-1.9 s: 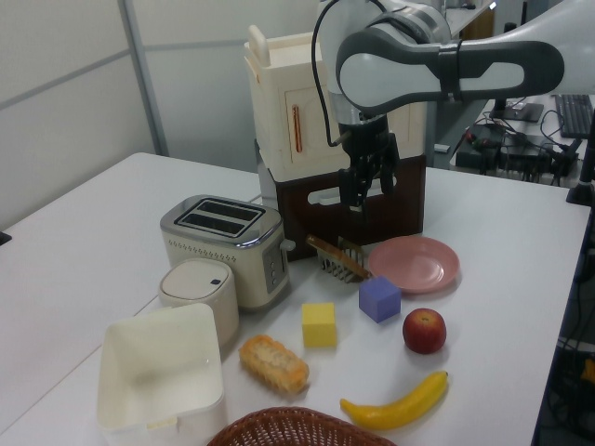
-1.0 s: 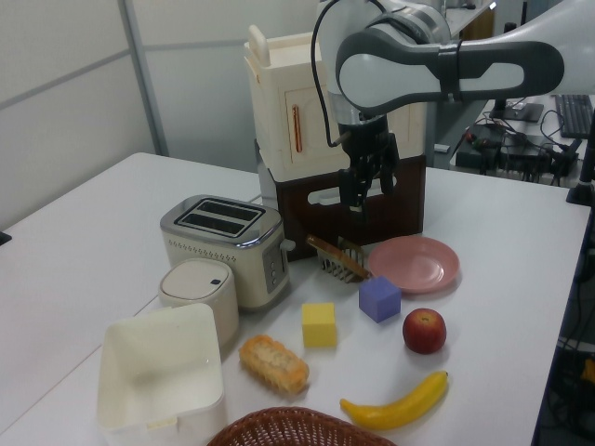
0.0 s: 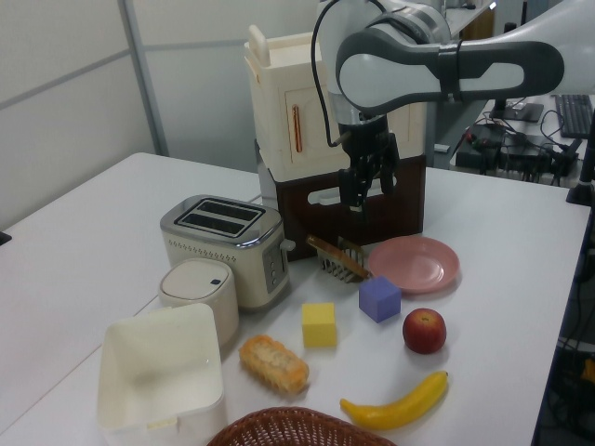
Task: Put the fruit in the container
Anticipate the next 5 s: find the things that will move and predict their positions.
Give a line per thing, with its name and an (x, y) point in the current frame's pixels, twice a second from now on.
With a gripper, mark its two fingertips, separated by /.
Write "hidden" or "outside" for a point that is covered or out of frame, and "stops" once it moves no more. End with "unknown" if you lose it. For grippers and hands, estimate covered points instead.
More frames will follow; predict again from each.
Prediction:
gripper: (388, 194)/(363, 220) (390, 194)/(364, 220) (416, 205)/(389, 232) (423, 231)/(396, 257) (438, 261)/(408, 282) (452, 275)/(416, 291) (454, 290)/(419, 307) (446, 305)/(411, 323) (442, 312)/(409, 331) (439, 314)/(406, 334) (436, 320)/(409, 336)

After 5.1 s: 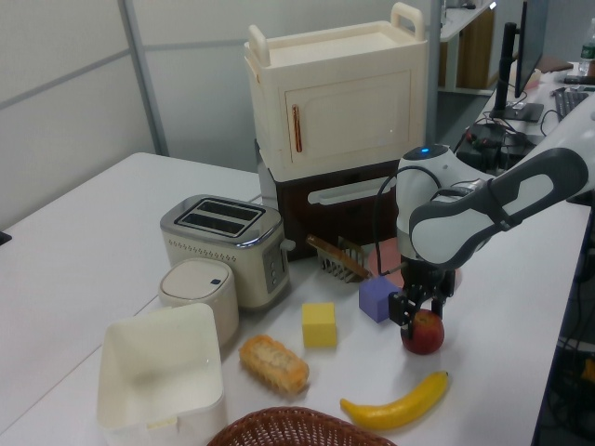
red apple: (422, 332) (411, 314) (380, 262) (334, 249) (268, 284) (224, 288) (191, 309) (189, 329) (189, 334) (188, 345) (155, 371)
gripper: (435, 320)/(408, 336) (430, 314)/(403, 330) (399, 251)/(370, 266) (349, 233)/(321, 250) (282, 267)/(252, 290) (242, 272)/(209, 293) (207, 294)/(172, 315) (205, 312)/(171, 336) (204, 317)/(171, 342) (206, 315)/(171, 346) (208, 312)/(170, 346)

